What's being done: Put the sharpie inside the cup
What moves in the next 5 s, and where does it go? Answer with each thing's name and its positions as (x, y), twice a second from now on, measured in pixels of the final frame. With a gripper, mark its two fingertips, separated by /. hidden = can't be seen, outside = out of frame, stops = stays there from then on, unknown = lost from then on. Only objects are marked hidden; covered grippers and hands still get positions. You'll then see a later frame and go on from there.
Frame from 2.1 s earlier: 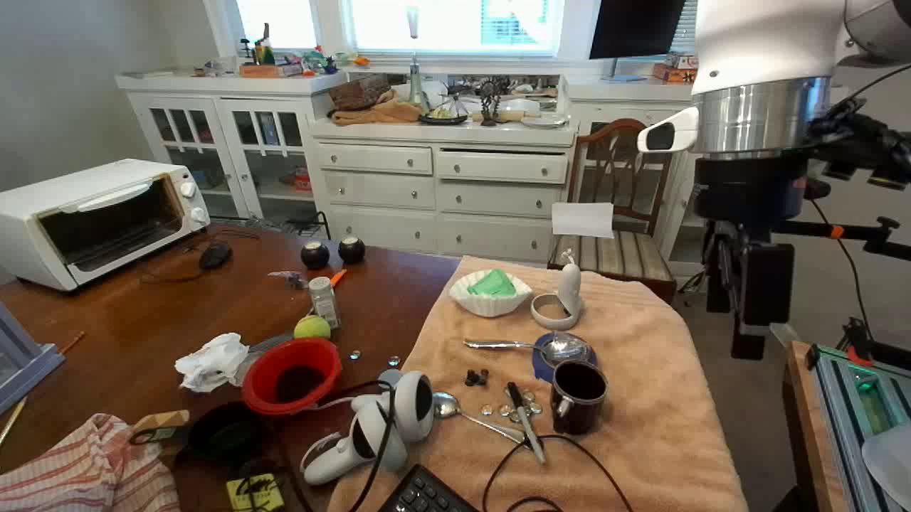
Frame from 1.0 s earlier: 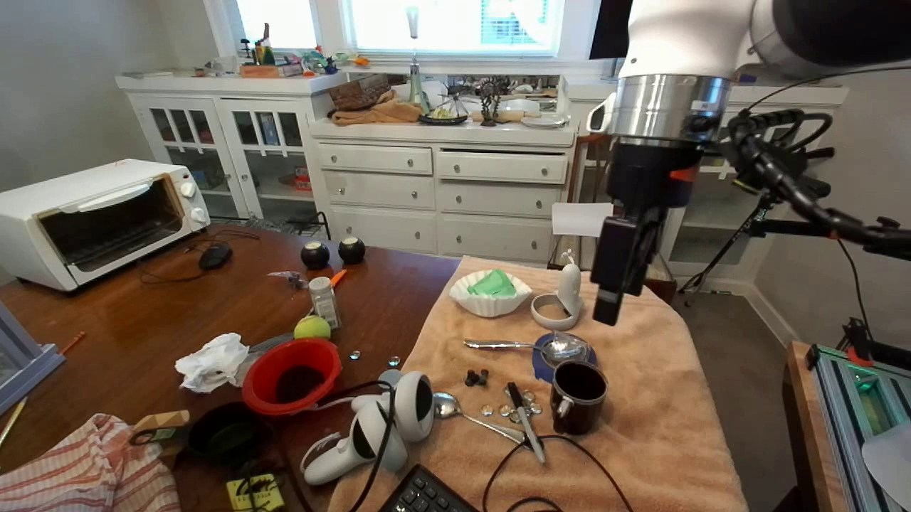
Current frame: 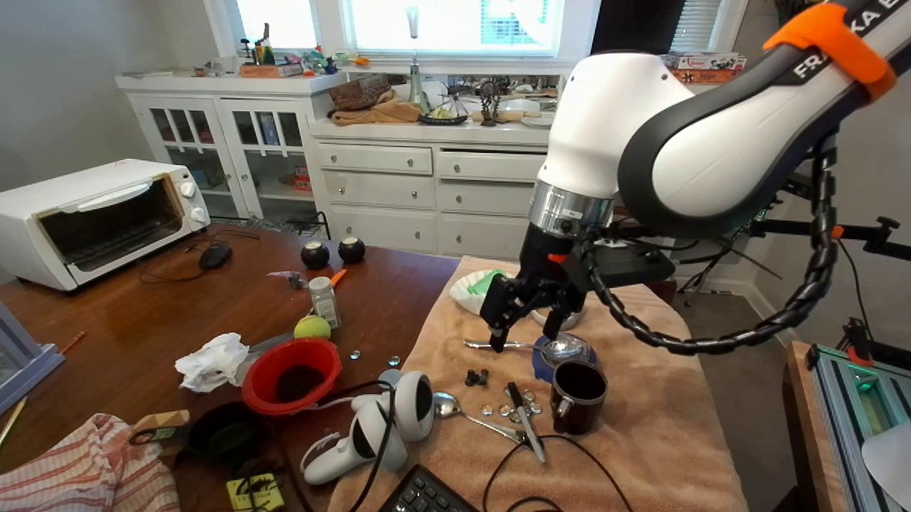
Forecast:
grey sharpie with black cap: (527, 422) (527, 422) (527, 422) (527, 422) (527, 422) (527, 422) (527, 422) (529, 422) (530, 420) (515, 388) (508, 332)
gripper: (547, 336)/(498, 348) (536, 340)/(489, 351) (528, 351)/(480, 360) (530, 367)/(485, 377) (529, 373)/(488, 382) (526, 378)/(492, 387) (526, 381)/(495, 390) (523, 385)/(501, 391) (515, 388)/(508, 391) (497, 366)/(490, 368) (475, 274)/(468, 276)

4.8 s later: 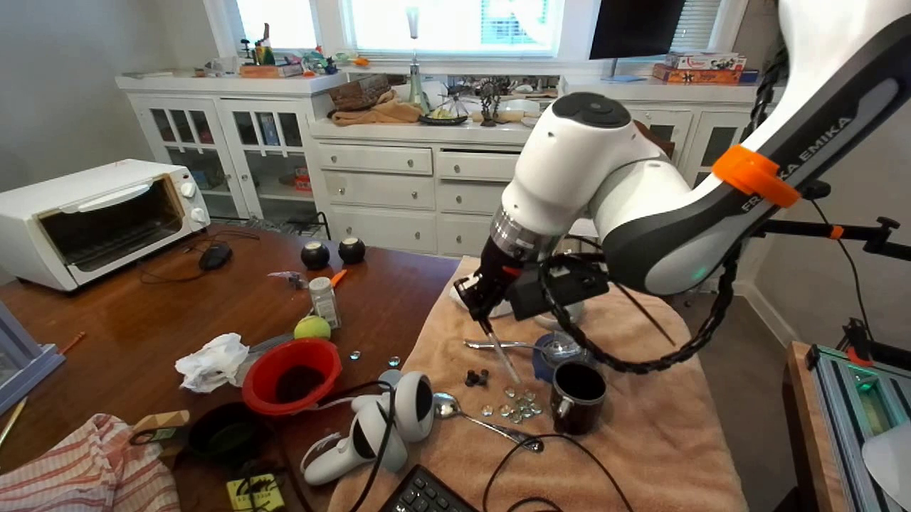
grey sharpie with black cap: (498, 348) (523, 308) (545, 275) (557, 286) (569, 297) (575, 311) (572, 330) (569, 346) (570, 353) (573, 362) (565, 380)
gripper: (480, 313)/(474, 315) (474, 230)/(468, 232) (522, 238)/(517, 242) (569, 280)/(565, 285) (560, 267)/(555, 272) (551, 266)/(546, 269) (548, 285)/(544, 289) (548, 304)/(543, 308) (548, 313)/(544, 318) (550, 323)/(546, 328) (557, 315)/(539, 337)

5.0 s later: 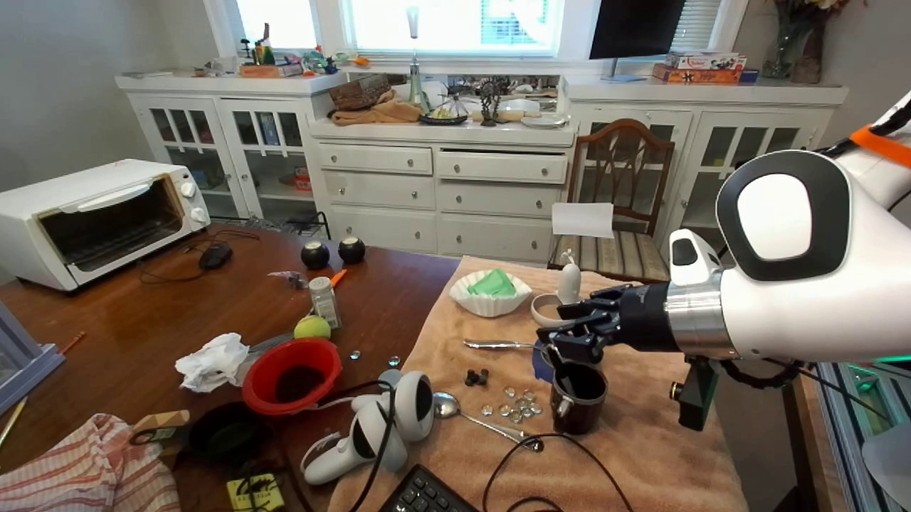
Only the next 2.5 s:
gripper: (557, 315)/(539, 337) (572, 287)/(545, 318) (591, 286)/(575, 319) (596, 306)/(583, 340) (595, 323)/(588, 358) (604, 332)/(602, 368)

